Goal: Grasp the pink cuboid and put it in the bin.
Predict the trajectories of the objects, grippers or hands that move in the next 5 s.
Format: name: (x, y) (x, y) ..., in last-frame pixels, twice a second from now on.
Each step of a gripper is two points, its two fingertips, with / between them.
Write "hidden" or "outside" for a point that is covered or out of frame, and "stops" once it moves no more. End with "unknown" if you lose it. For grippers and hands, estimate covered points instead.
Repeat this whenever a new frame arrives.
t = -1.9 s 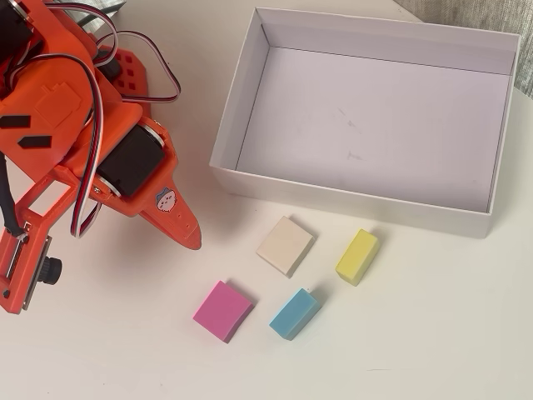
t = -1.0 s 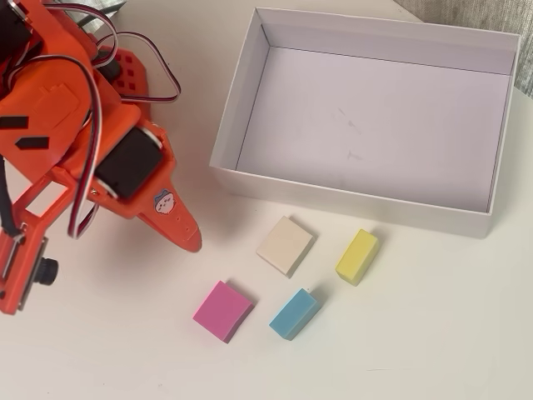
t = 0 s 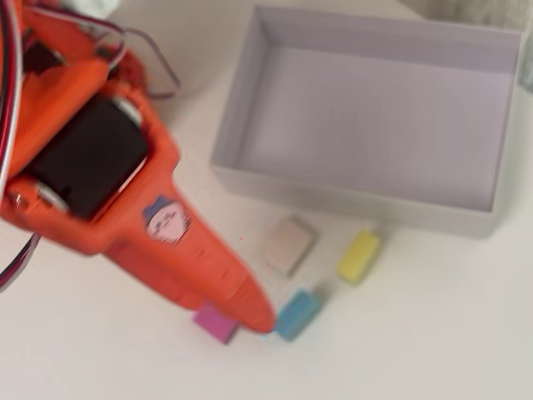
pink cuboid: (223, 312) (223, 312) (223, 312) (223, 312) (223, 312) (214, 311) (241, 267) (362, 79) (330, 126) (371, 154) (371, 154)
gripper: (194, 305)/(253, 332) (136, 313)/(192, 348) (158, 296)/(212, 325) (180, 300)/(233, 325) (181, 299)/(234, 324) (185, 300)/(206, 310) (205, 293)/(230, 297) (359, 105)/(382, 84) (307, 144)/(362, 104) (367, 199)/(409, 141) (198, 260)/(220, 272)

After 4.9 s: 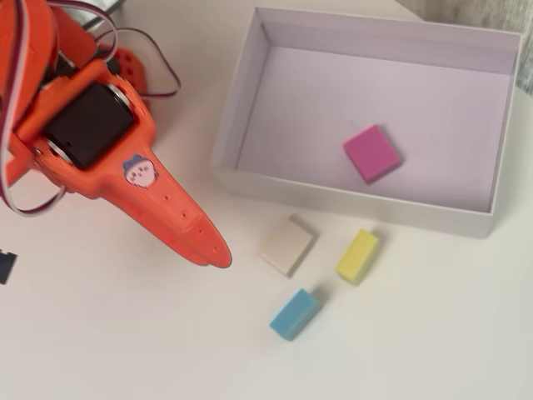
gripper: (208, 272)/(228, 280) (184, 247)/(198, 256) (183, 245)/(183, 245) stops

